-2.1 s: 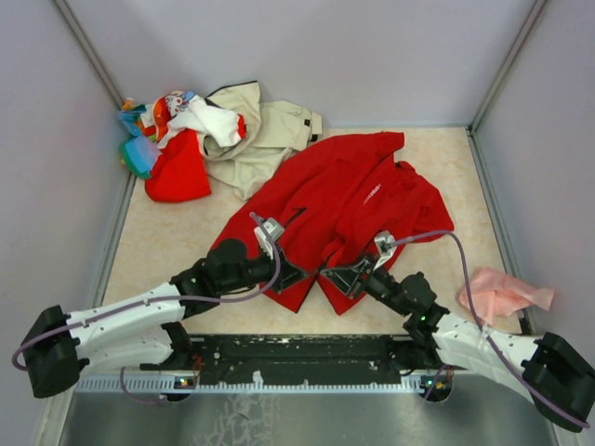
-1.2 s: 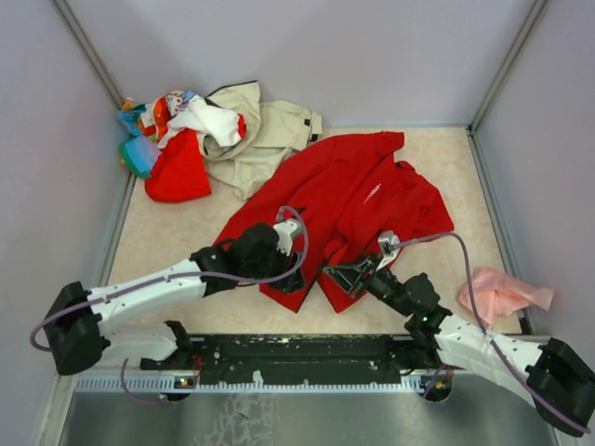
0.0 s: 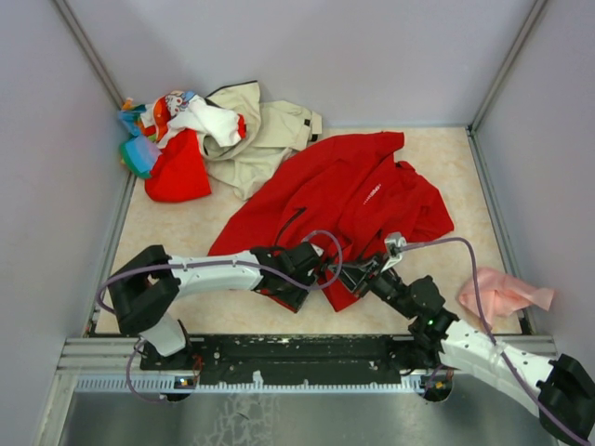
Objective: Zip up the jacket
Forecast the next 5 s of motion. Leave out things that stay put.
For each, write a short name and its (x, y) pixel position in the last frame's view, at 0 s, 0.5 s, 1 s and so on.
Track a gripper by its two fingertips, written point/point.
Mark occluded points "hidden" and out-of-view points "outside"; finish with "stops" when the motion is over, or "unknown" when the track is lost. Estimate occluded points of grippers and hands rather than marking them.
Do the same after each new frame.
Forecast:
robot's left gripper: (287, 297)/(299, 305) (287, 297)/(298, 304) (286, 298)/(293, 302) (287, 300)/(294, 304) (289, 302)/(297, 307) (303, 302)/(303, 302) (291, 300)/(291, 300) (296, 264)/(296, 264) (296, 249)/(296, 249) (295, 254)/(295, 254) (293, 258)/(293, 258)
robot's right gripper: (329, 264)/(329, 264) (329, 264)/(329, 264) (329, 265)/(329, 265) (329, 265)/(329, 265) (329, 265)/(329, 265) (329, 265)/(329, 265) (331, 267)/(331, 267) (332, 262)/(332, 262) (321, 268)/(321, 268) (315, 270)/(315, 270) (310, 269)/(310, 269)

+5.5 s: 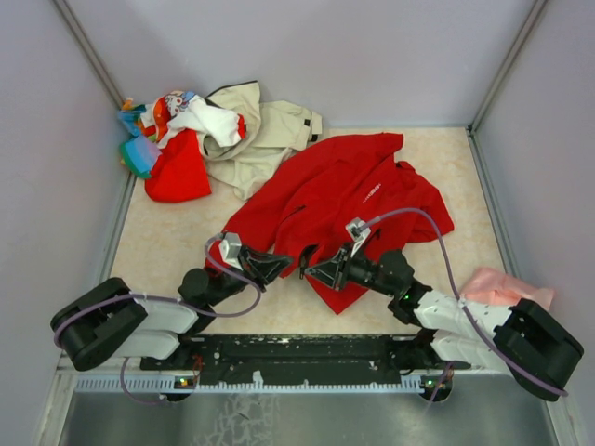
robot's left gripper: (294, 258)/(294, 258) (293, 258)/(293, 258) (294, 259)/(294, 259) (295, 259)/(295, 259) (297, 259)/(297, 259) (295, 258)/(295, 258) (295, 258)/(295, 258) (295, 257)/(295, 257) (300, 256)/(300, 256) (300, 257)/(300, 257) (308, 259)/(308, 259)
robot's right gripper: (305, 269)/(305, 269) (305, 268)/(305, 268) (305, 268)/(305, 268) (305, 266)/(305, 266) (306, 266)/(306, 266) (306, 266)/(306, 266) (306, 266)/(306, 266) (305, 263)/(305, 263) (313, 259)/(313, 259) (311, 260)/(311, 260) (319, 257)/(319, 257)

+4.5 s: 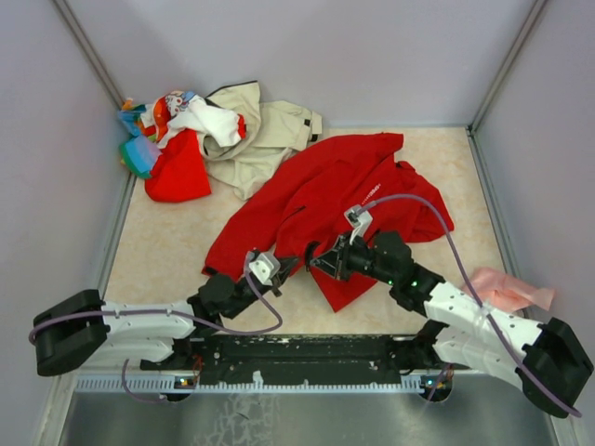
robot's left gripper: (301, 257)/(301, 257) (308, 258)/(308, 258) (296, 254)/(304, 262) (281, 246)/(296, 252) (292, 262)/(302, 263) (298, 259)/(301, 260) (299, 262)/(299, 262) (302, 268)/(302, 268) (299, 265)/(299, 265) (302, 270)/(302, 270) (306, 276)/(306, 276)

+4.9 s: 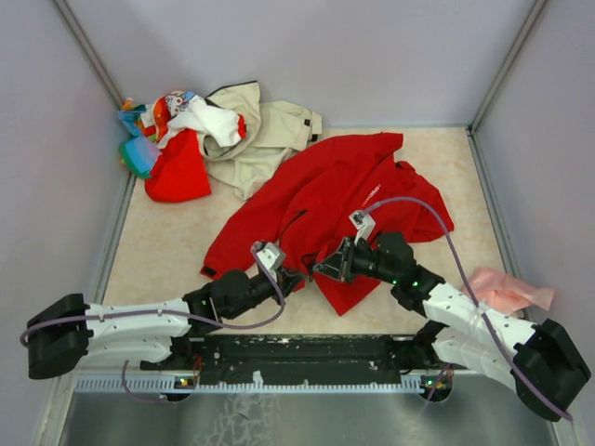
robot's left gripper: (306, 275)/(306, 275) (306, 277)/(306, 277) (299, 272)/(302, 274) (291, 266)/(301, 270) (295, 263)/(302, 265) (300, 262)/(300, 262) (301, 267)/(301, 267) (302, 268)/(302, 268) (304, 268)/(304, 268) (303, 272)/(303, 272) (304, 275)/(304, 275)
robot's right gripper: (315, 265)/(315, 265) (316, 266)/(316, 266) (317, 256)/(317, 256) (315, 256)/(315, 256) (310, 262)/(310, 262) (309, 265)/(309, 265) (309, 265)/(309, 265) (311, 265)/(311, 265) (313, 255)/(317, 253) (303, 275)/(313, 260) (303, 304)/(305, 283)

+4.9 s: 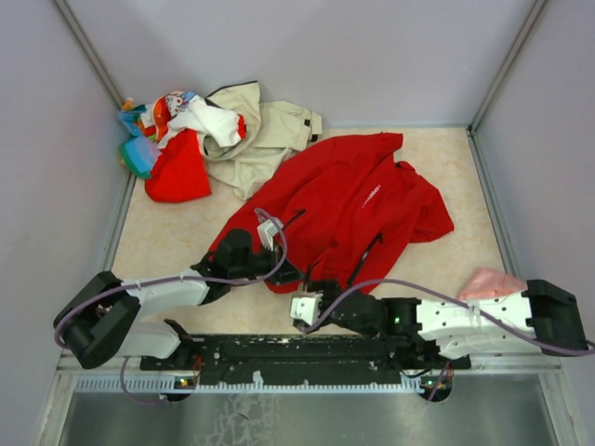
robot's right gripper: (301, 303)/(304, 282) (299, 297)/(300, 279) (301, 295)/(302, 279) (303, 285)/(303, 279) (302, 286)/(303, 281) (300, 282)/(300, 281) (306, 277)/(306, 277) (311, 269)/(311, 269) (309, 272)/(309, 272) stops

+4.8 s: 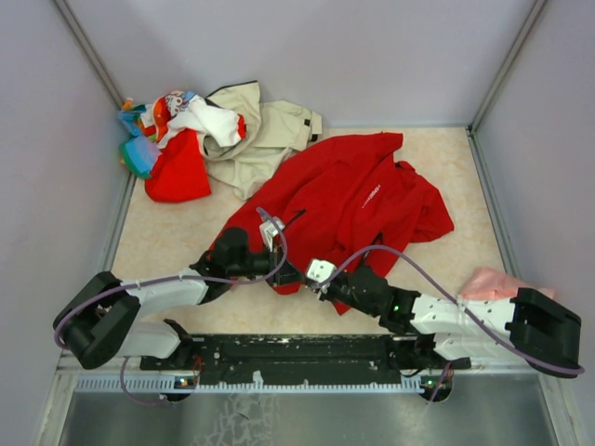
robot's right gripper: (307, 276)/(309, 272) (307, 277)/(309, 271) (304, 278)/(307, 269) (307, 283)/(309, 274) (311, 283)/(315, 271) (307, 270)/(312, 259) (304, 278)/(308, 271) (308, 280)/(311, 273) (313, 277)/(317, 273) (316, 281)/(320, 277) (316, 283)/(320, 280)

